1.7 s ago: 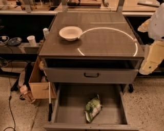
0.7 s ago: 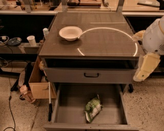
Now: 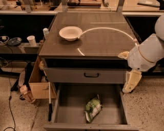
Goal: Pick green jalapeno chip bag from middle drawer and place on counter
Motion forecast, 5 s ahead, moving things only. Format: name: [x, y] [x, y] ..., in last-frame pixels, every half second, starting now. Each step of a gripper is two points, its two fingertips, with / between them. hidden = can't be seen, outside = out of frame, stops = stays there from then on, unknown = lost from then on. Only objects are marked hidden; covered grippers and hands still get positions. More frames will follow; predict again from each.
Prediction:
robot gripper: [124, 92]/[118, 56] [121, 95]/[117, 60] [119, 99]/[115, 64] [115, 103]/[113, 71] [112, 108]/[111, 77] [108, 112]/[108, 82] [106, 114]/[105, 84] [104, 116]/[102, 87] [99, 118]/[96, 90] [98, 118]/[96, 90] [97, 119]/[96, 91]

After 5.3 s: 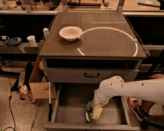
robot gripper: [95, 118]/[95, 91] [92, 118]/[94, 92] [90, 119]/[93, 93] [90, 119]/[93, 94] [91, 119]/[93, 94] [91, 118]/[93, 94] [91, 118]/[93, 95] [90, 118]/[93, 98] [90, 121]/[92, 101] [90, 120]/[92, 104] [91, 118]/[92, 106]

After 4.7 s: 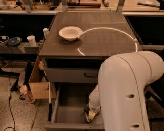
green chip bag: [93, 111] [92, 111] [91, 111] [91, 111] [91, 111] [93, 108] [95, 105] [97, 102] [98, 99] [99, 96] [100, 92]
robot gripper: [90, 119]/[92, 105] [91, 117]/[92, 107] [91, 116]/[92, 109] [91, 116]/[92, 109] [91, 115]/[92, 109] [93, 112]/[95, 105] [96, 109]/[97, 101] [98, 106]/[99, 97] [99, 104]/[100, 94] [100, 101]/[100, 91] [102, 97]/[102, 87]

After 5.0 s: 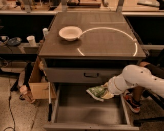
green chip bag: [100, 92] [102, 88] [103, 84] [104, 80] [104, 78] [106, 72] [110, 63] [112, 53] [109, 43] [106, 41] [103, 40]
robot gripper: [102, 97]/[102, 87] [103, 93]/[103, 83] [104, 89]/[105, 78] [105, 84]/[106, 74] [106, 83]/[106, 72] [108, 78]/[109, 66] [111, 69]/[113, 56] [114, 60]/[116, 45] [111, 50]/[115, 35] [108, 48]/[112, 34] [106, 46]/[108, 33]

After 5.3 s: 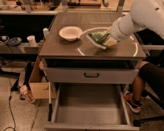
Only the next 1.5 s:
robot gripper: [104, 44]/[106, 32] [104, 44]/[107, 32] [104, 44]/[107, 31] [105, 52]/[108, 24]

